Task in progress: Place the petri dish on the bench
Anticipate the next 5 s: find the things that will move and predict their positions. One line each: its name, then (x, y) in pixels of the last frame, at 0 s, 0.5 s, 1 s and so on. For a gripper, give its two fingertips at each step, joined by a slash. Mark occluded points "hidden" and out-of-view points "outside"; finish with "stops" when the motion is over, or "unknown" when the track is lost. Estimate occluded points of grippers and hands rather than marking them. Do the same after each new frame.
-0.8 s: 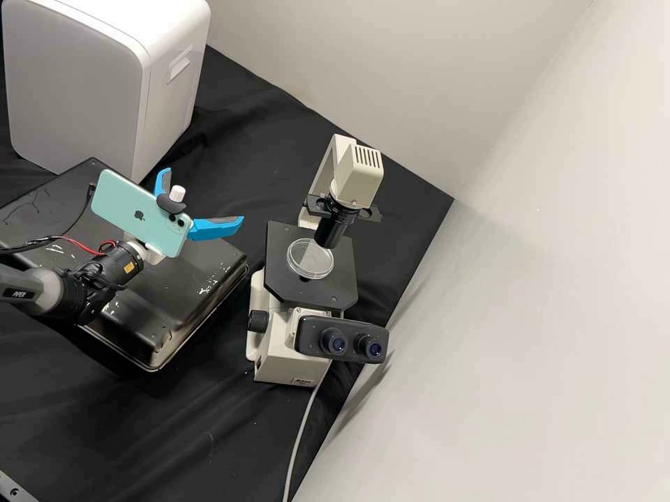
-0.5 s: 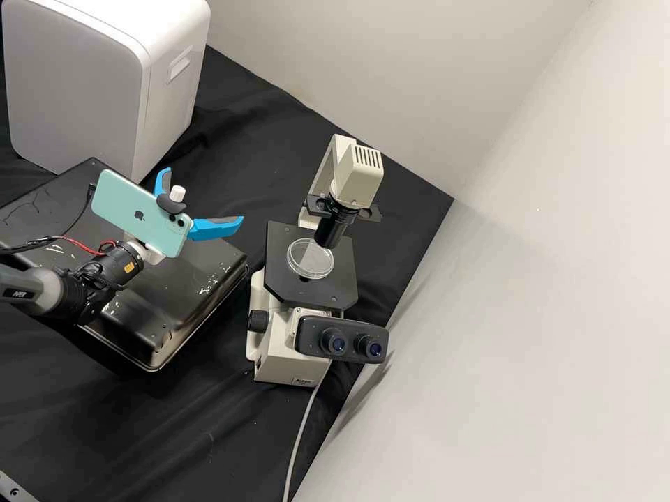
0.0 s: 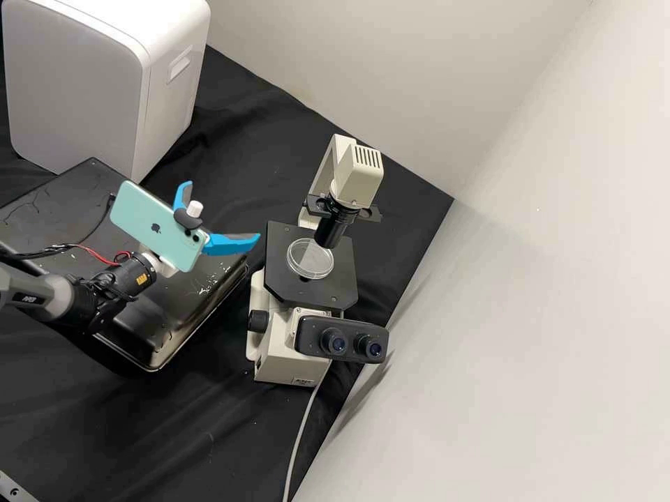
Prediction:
blue robot gripper: (192, 182)/(260, 234) (217, 203)/(279, 259) (238, 213)/(297, 272) (259, 222)/(314, 285) (280, 229)/(333, 293) (288, 225)/(340, 288) (289, 216)/(342, 275) (289, 215)/(342, 272) (290, 214)/(342, 269) (297, 217)/(340, 263) (301, 219)/(337, 257)

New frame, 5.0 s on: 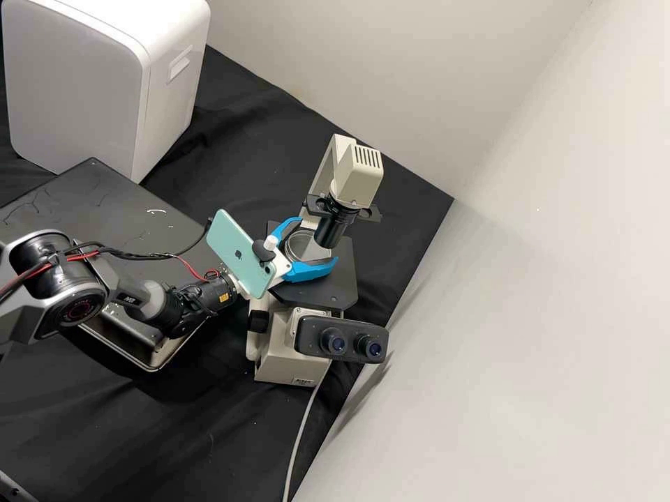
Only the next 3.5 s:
clear petri dish lid: (308, 248) (306, 246) (301, 244) (269, 241) (235, 234) (208, 225) (190, 224) (166, 229)
clear petri dish base: (308, 250) (306, 248) (301, 247) (269, 243) (234, 237) (218, 295) (225, 376) (224, 375)
blue robot gripper: (301, 219)/(337, 257) (300, 218)/(335, 256) (295, 217)/(330, 254) (262, 213)/(299, 251) (225, 204)/(266, 242) (196, 194)/(241, 229) (177, 194)/(224, 228) (153, 202)/(200, 233)

